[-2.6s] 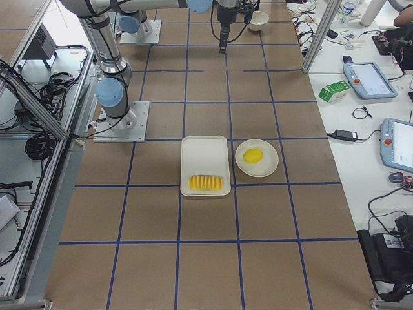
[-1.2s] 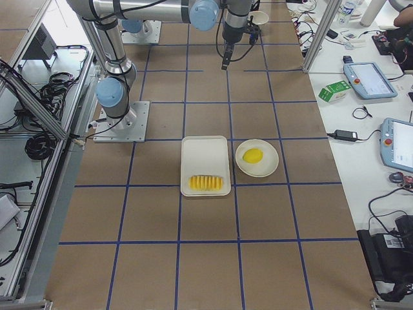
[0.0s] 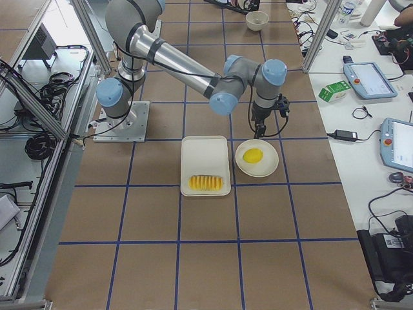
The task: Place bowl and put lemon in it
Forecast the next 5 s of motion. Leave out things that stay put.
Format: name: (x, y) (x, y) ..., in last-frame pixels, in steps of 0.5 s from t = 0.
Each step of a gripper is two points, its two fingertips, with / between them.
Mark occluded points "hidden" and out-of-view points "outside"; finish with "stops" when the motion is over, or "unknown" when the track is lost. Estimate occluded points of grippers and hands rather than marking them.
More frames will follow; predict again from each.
yellow lemon: (253, 156) (253, 156) (252, 156) (252, 156) (251, 150) (248, 138) (243, 114) (239, 91) (236, 79) (233, 70) (231, 61)
white bowl: (257, 21) (257, 21) (257, 21) (257, 21) (256, 20) (255, 20) hidden hidden hidden hidden (231, 60)
left gripper: (257, 138)/(256, 130) (264, 153)/(263, 143) (262, 157)/(261, 148) (259, 160)/(258, 151) (256, 156)/(256, 147) (254, 144)/(253, 135) (249, 120)/(248, 112) (243, 96)/(243, 89) (240, 85)/(240, 78) (237, 76)/(237, 69) (234, 66)/(234, 59)
right gripper: outside (255, 15)/(255, 10) (254, 17)/(255, 12) (254, 18)/(254, 14) (253, 18)/(254, 14) (253, 16)/(253, 14) (248, 26)/(248, 23) (243, 35)/(243, 32) (239, 42)/(239, 39) (235, 48)/(235, 45) (231, 54)/(231, 52)

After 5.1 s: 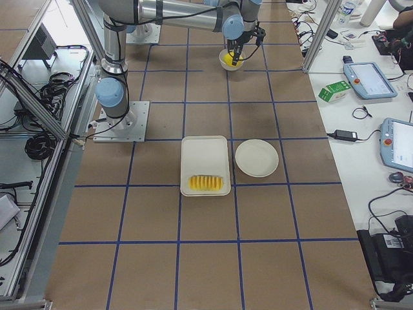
left gripper: (234, 65)/(234, 58) (234, 62)/(234, 55) (234, 59)/(234, 52) (234, 59)/(234, 52) (231, 61)/(231, 55) (229, 64)/(229, 57) (229, 66)/(229, 58) (231, 63)/(231, 55) (234, 58)/(234, 51) (229, 55)/(229, 50) (224, 53)/(224, 49)
right gripper: (230, 55)/(230, 52) (229, 56)/(229, 52) (228, 55)/(228, 51) (229, 45)/(229, 40) (230, 41)/(230, 37) (230, 38)/(230, 34) (230, 37)/(230, 34) outside outside outside outside

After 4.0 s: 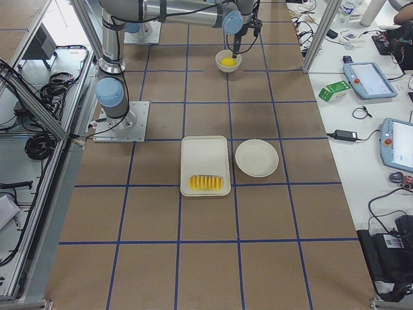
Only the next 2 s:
left gripper: (234, 58)/(234, 51) (229, 55)/(229, 50) (224, 53)/(224, 49) (222, 54)/(222, 50) (221, 54)/(221, 51)

